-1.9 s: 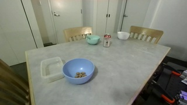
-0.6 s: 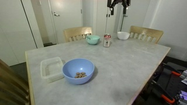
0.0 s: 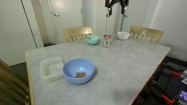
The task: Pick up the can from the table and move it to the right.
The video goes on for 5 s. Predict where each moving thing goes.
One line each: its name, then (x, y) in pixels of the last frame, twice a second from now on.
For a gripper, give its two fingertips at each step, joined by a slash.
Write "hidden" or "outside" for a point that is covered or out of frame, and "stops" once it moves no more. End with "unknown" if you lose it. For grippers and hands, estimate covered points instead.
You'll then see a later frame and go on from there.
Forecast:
gripper: (122, 14)/(111, 15) (116, 15)/(105, 15) (113, 20)/(104, 21) (117, 22)/(111, 24) (112, 26)/(105, 27) (111, 31)/(104, 33) (114, 34)/(106, 36) (114, 35)/(107, 37) stops

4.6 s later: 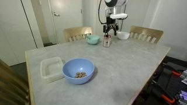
silver and red soda can: (107, 41) (107, 41) (107, 41) (107, 41) (105, 40) (106, 40) (106, 40) (106, 40) (106, 40) (108, 39) (112, 38)
gripper: (115, 36)/(108, 37) (115, 36)/(108, 38) (113, 35)/(106, 37) (111, 36)/(106, 37) (109, 37)/(107, 37) (109, 36)/(106, 37) (111, 33)/(104, 35) (110, 33)/(103, 34) (109, 35)/(104, 36) (109, 34)/(105, 35) (113, 33)/(108, 34)

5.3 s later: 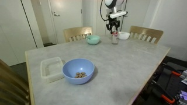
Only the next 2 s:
silver and red soda can: (115, 38) (122, 37) (132, 37) (133, 38) (134, 38)
gripper: (116, 32)/(112, 34) (124, 32)/(120, 34) (134, 32)/(129, 33) (136, 34)/(131, 35) (137, 33)/(131, 35)

